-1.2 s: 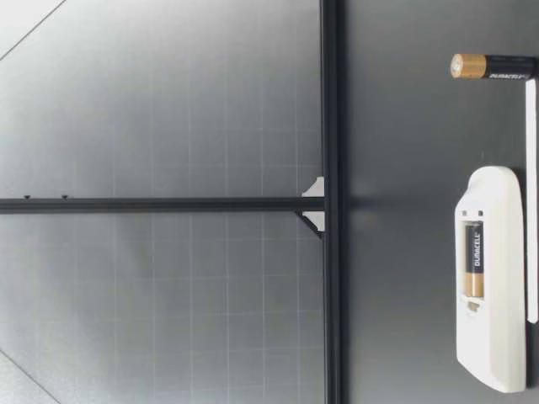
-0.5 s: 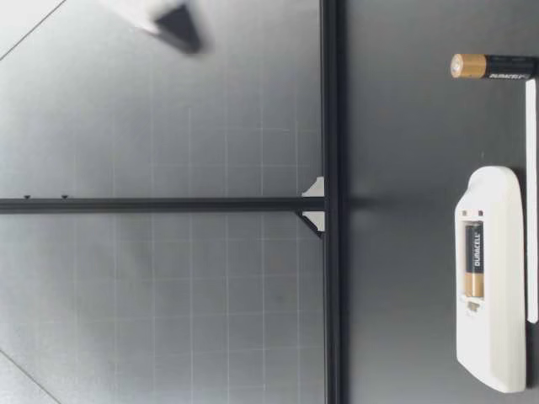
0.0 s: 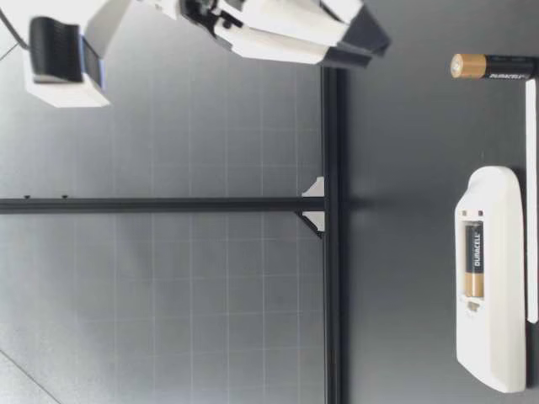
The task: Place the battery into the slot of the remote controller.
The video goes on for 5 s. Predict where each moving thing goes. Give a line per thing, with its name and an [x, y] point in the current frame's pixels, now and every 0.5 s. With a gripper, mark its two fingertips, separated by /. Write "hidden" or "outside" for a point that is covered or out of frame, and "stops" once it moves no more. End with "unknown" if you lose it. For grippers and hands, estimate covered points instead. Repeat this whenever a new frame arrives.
black and copper battery: [494, 66] [494, 66] [494, 66] [483, 73] [398, 149] [373, 213] [417, 238] [451, 250] [467, 254] [476, 256] [477, 249]
robot's left gripper: outside outside outside outside outside [353, 399]/[353, 399] [434, 382]/[434, 382] [439, 378]/[439, 378] stops
robot's right gripper: [349, 36]/[330, 55] [430, 46]/[393, 67] [465, 49]/[423, 70] [450, 64]/[434, 71] [359, 134]/[349, 137] [335, 193]/[328, 191] [375, 216]/[365, 213] [409, 233]/[397, 229] [436, 238]/[423, 234] [458, 227]/[434, 223] [350, 249]/[345, 229]

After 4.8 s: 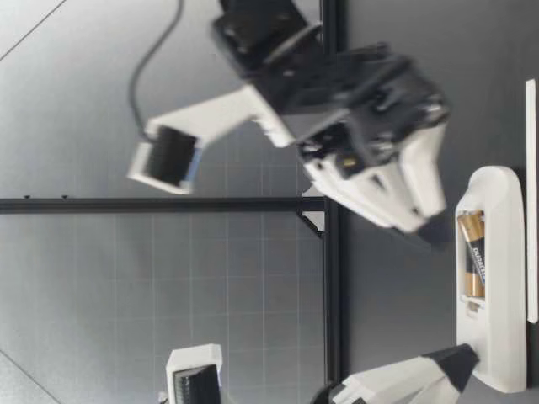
robot's left gripper: [439, 379]/[440, 379] [439, 380]/[439, 380] [440, 381]/[440, 381] [440, 380]/[440, 380] [439, 379]/[439, 379] [440, 380]/[440, 380] [394, 343]/[394, 343] [414, 275]/[414, 275] [443, 269]/[443, 269] [283, 284]/[283, 284] [237, 293]/[237, 293]
robot's right gripper: [436, 242]/[404, 233] [312, 214]/[348, 185] [404, 182]/[407, 179] [417, 201]/[420, 198] [429, 206]/[432, 203] [446, 218]/[448, 214] [386, 180]/[388, 177] [370, 129]/[371, 126] [362, 132]/[363, 129] [253, 143]/[253, 142] [217, 135]/[217, 135]

